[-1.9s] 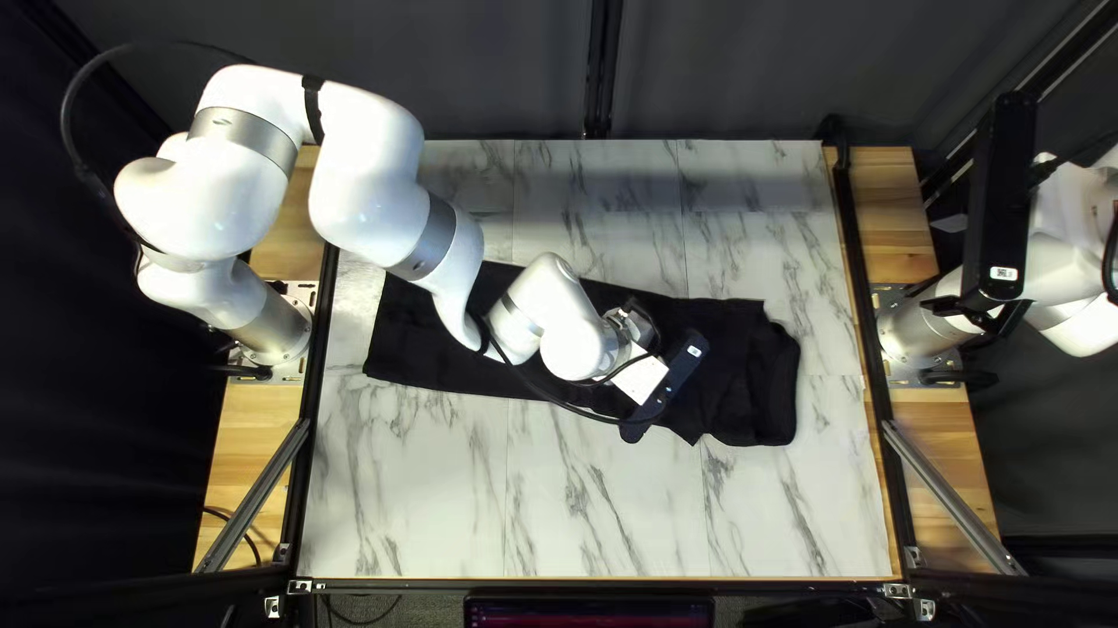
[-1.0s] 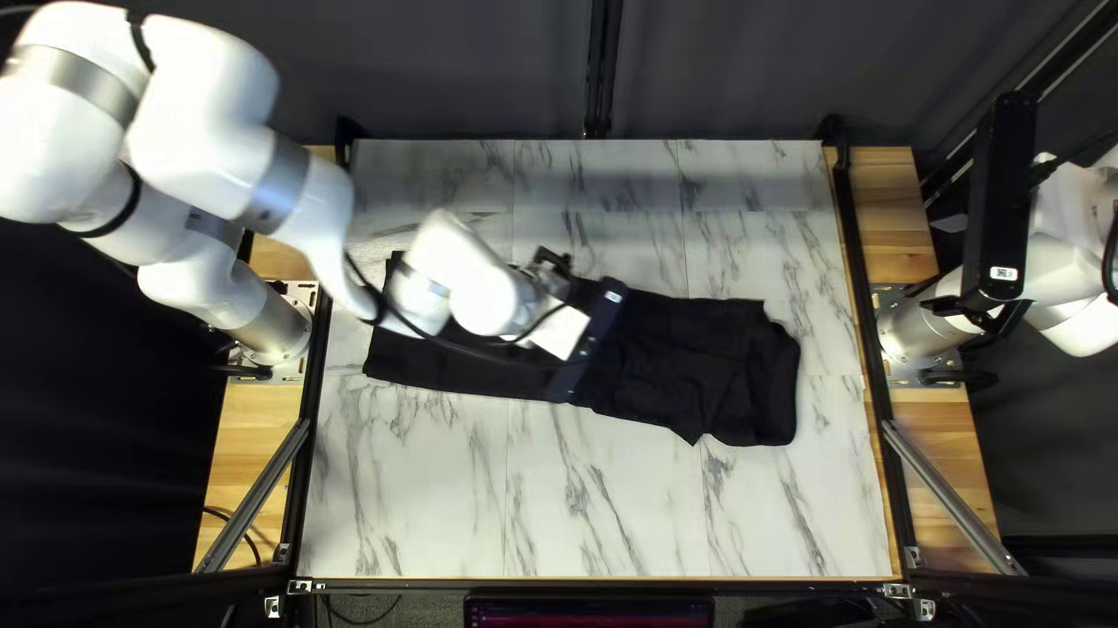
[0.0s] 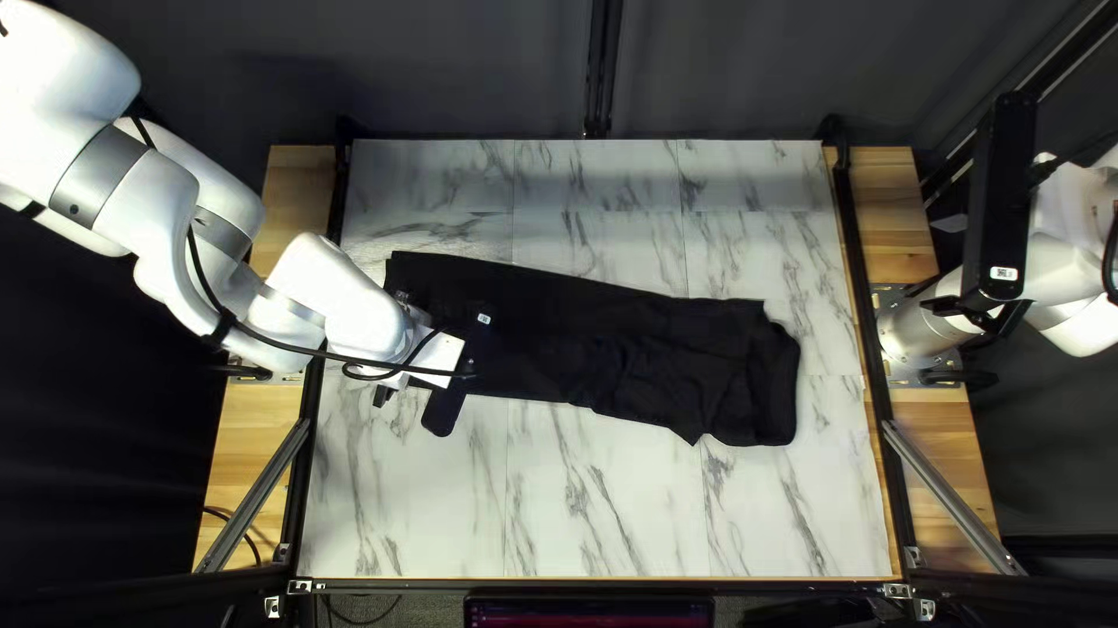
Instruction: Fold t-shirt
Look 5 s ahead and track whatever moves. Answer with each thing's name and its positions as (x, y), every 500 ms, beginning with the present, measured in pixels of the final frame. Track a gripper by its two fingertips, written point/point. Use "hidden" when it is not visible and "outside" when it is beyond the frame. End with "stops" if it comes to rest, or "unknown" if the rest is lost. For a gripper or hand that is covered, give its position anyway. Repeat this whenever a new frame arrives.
left gripper: (426, 345)/(405, 394) (426, 345)/(405, 394) (425, 345)/(404, 394) (406, 340)/(384, 390) (389, 341)/(377, 392) (392, 342)/(382, 392) (389, 344)/(379, 395) (387, 342)/(376, 394) (384, 344)/(374, 394) (386, 345)/(378, 386) (391, 360)/(388, 376)

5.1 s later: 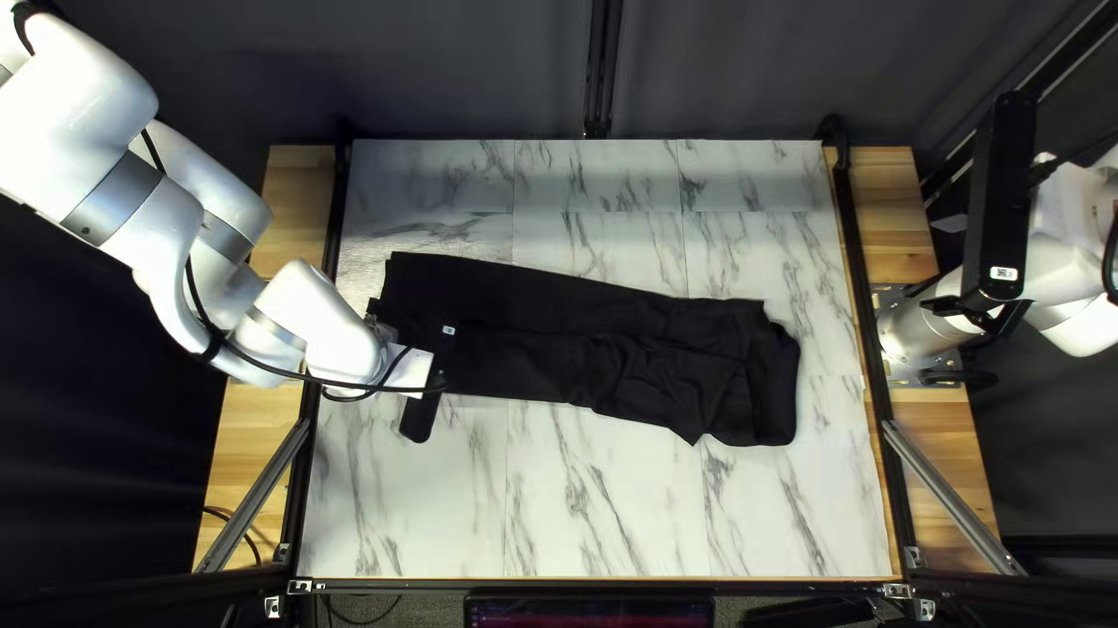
black t-shirt: (585, 347) (589, 347) (600, 348) (608, 349) (610, 349) (610, 349) (611, 349) (611, 349) (612, 349) (616, 349) (621, 350)
left gripper: (393, 366)/(391, 373) (428, 361)/(427, 368) (484, 368)/(481, 375) (518, 370)/(511, 382) (489, 357)/(475, 387) (443, 332)/(426, 378) (439, 310)/(425, 356) (435, 287)/(425, 334) (433, 287)/(429, 310) (448, 289)/(447, 297) (482, 284)/(480, 291)

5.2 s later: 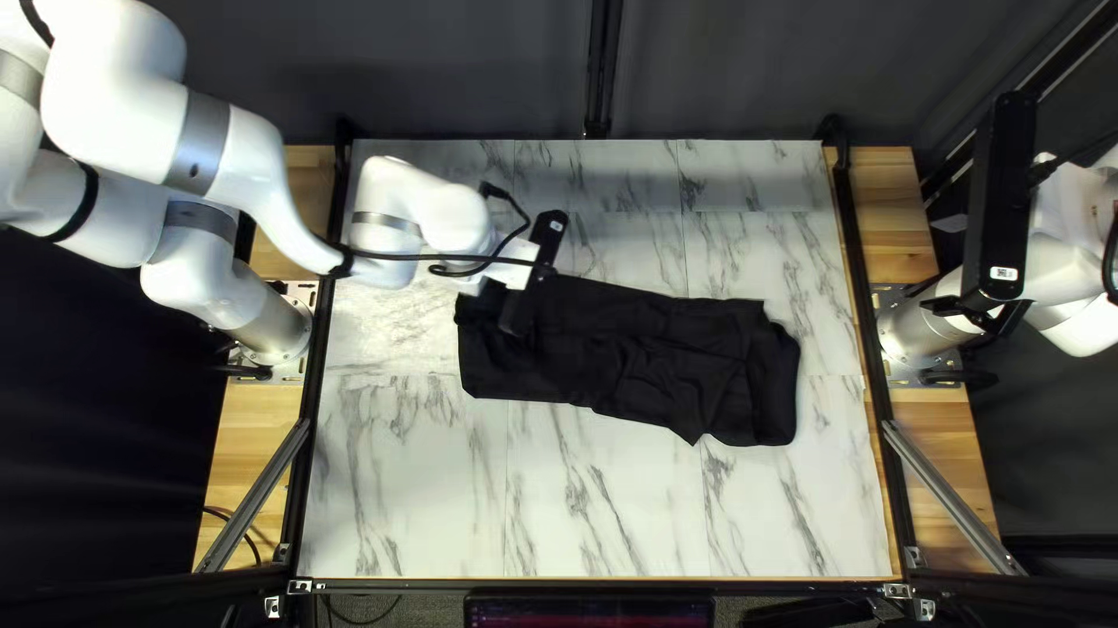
left gripper: (498, 281)/(496, 288) (526, 281)/(521, 291) (543, 285)/(533, 300) (541, 295)/(525, 318) (540, 305)/(517, 336) (545, 317)/(518, 347) (551, 328)/(522, 357) (556, 338)/(525, 366) (559, 341)/(527, 369) (558, 348)/(526, 376) (557, 356)/(524, 383)

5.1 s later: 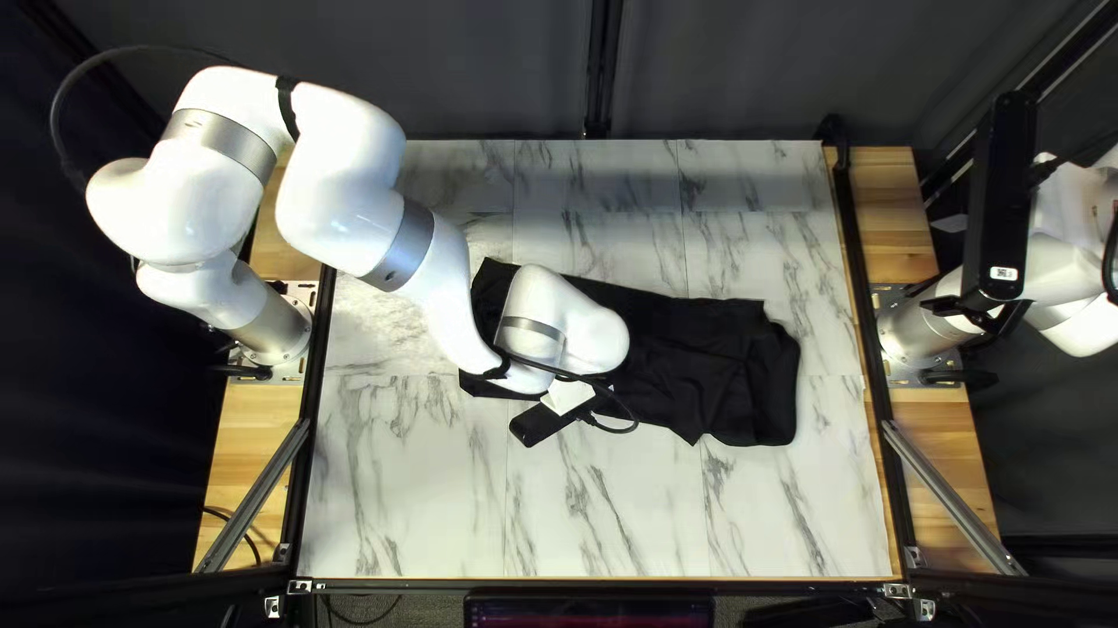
left gripper: (557, 358)/(524, 384) (562, 342)/(531, 370) (557, 338)/(526, 366) (552, 362)/(519, 386) (556, 377)/(521, 399) (556, 350)/(524, 376) (576, 293)/(548, 326) (587, 286)/(560, 320) (580, 280)/(555, 315) (573, 271)/(548, 305) (593, 265)/(568, 300)

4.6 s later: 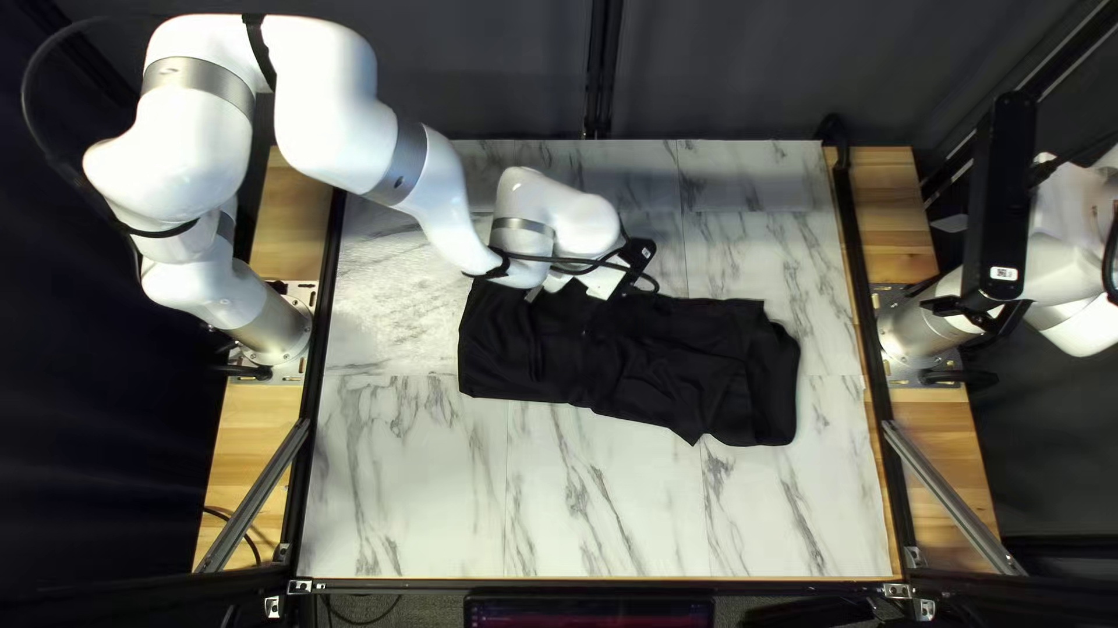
left gripper: (571, 269)/(547, 304) (593, 269)/(568, 304) (577, 278)/(547, 310) (559, 284)/(518, 304) (555, 293)/(508, 310) (532, 275)/(487, 304) (403, 181)/(364, 233) (332, 138)/(293, 200) (300, 122)/(259, 188) stops
right gripper: (933, 223)/(924, 305) (933, 223)/(924, 305) (933, 223)/(924, 305) (933, 223)/(924, 305) (933, 223)/(924, 305) (933, 223)/(924, 305) (933, 223)/(924, 305) (933, 223)/(924, 305) (933, 223)/(924, 305) (785, 262)/(781, 330) (661, 290)/(663, 346)

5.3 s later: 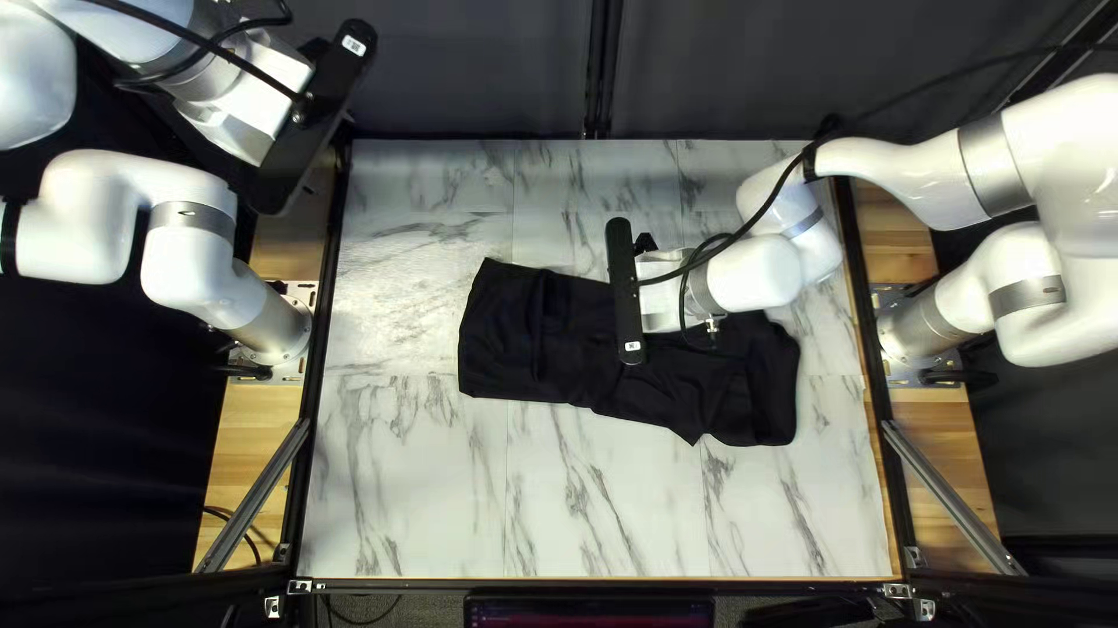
right gripper: (632, 286)/(639, 340) (609, 284)/(616, 337) (571, 286)/(590, 333) (558, 274)/(577, 321) (546, 267)/(565, 315) (537, 266)/(556, 313) (532, 270)/(549, 315) (545, 279)/(557, 311) (563, 287)/(570, 306) (573, 289)/(579, 307) (568, 278)/(582, 320)

